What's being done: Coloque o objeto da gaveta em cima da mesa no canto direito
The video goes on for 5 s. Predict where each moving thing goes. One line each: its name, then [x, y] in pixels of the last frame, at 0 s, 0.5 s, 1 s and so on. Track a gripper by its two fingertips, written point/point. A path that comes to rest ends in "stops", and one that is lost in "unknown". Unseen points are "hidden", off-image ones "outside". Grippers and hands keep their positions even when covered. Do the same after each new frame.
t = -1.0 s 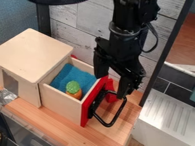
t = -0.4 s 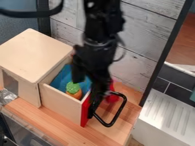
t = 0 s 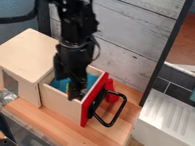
orange toy carrot with green top: [74, 91] [74, 91] [74, 91] [74, 91] [73, 91] [73, 91] [74, 88] [83, 79] [80, 86] [74, 105] [68, 125]
black robot gripper: [60, 80]/[72, 100] [62, 71]/[72, 89] [63, 73]/[73, 90] [66, 79]/[75, 97] [68, 81]/[76, 98] [65, 83]/[72, 96] [65, 81]/[72, 92] [73, 71]/[80, 84] [70, 78]/[77, 91] [64, 97]/[71, 111] [59, 116]/[65, 131]

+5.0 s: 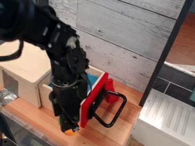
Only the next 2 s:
orange toy carrot with green top: [68, 125] [73, 130] [74, 143] [76, 140] [76, 140]
black robot gripper: [59, 116]/[65, 131] [65, 123]/[70, 137] [67, 136]/[73, 145] [79, 133]/[87, 145] [80, 134]/[88, 145]

